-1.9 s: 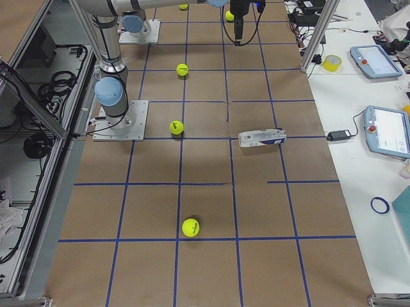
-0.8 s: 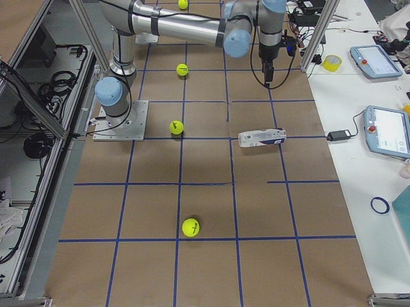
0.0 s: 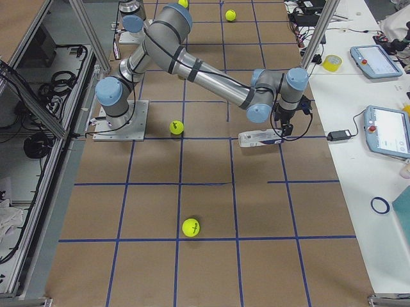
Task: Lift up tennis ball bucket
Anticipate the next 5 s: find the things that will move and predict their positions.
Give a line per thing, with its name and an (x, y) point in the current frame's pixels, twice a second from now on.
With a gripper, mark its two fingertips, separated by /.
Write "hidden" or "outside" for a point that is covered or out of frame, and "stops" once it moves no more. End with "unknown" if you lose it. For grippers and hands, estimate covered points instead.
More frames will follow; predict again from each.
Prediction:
clear tennis ball can with white label: (262, 138) (262, 138) (262, 138) (262, 134) (264, 116) (263, 98) (253, 78) (243, 58) (239, 55) stops
robot's right gripper: (276, 122)/(282, 137) (275, 126)/(281, 141) (276, 129)/(282, 144) (277, 130)/(282, 142) (281, 121)/(287, 132) (278, 80)/(286, 89) (252, 45)/(263, 50) (239, 41)/(251, 42) (230, 42)/(241, 39) (232, 46)/(245, 43) (249, 42)/(265, 42)

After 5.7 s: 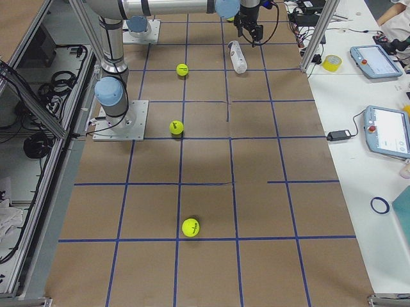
clear tennis ball can with white label: (238, 57) (238, 57) (238, 57) (238, 57) (238, 57) (239, 58) (241, 52) (247, 37) (249, 30) (250, 31) (249, 34)
robot's left gripper: outside (235, 11)/(238, 12) (238, 29)/(242, 30) (237, 42)/(241, 43) (236, 47)/(240, 47) (238, 48)/(242, 47) (247, 40)/(248, 40) (256, 23)/(256, 23) (256, 18)/(256, 18) (254, 25)/(255, 26) (252, 31)/(252, 32)
robot's right gripper: (241, 37)/(254, 47) (235, 28)/(240, 40) (229, 30)/(233, 43) (232, 31)/(235, 44) (231, 33)/(233, 46) stops

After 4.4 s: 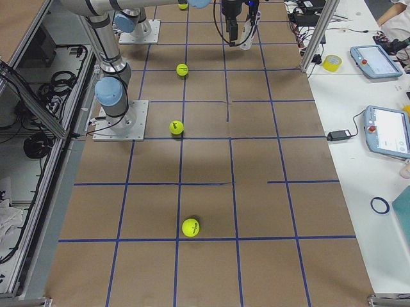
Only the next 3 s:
clear tennis ball can with white label: (250, 31) (249, 34) (248, 37) stops
robot's left gripper: (254, 24)/(255, 25) (252, 31)/(252, 31) (251, 32)/(251, 33) (251, 24)/(251, 32) (247, 0)/(248, 9) outside outside

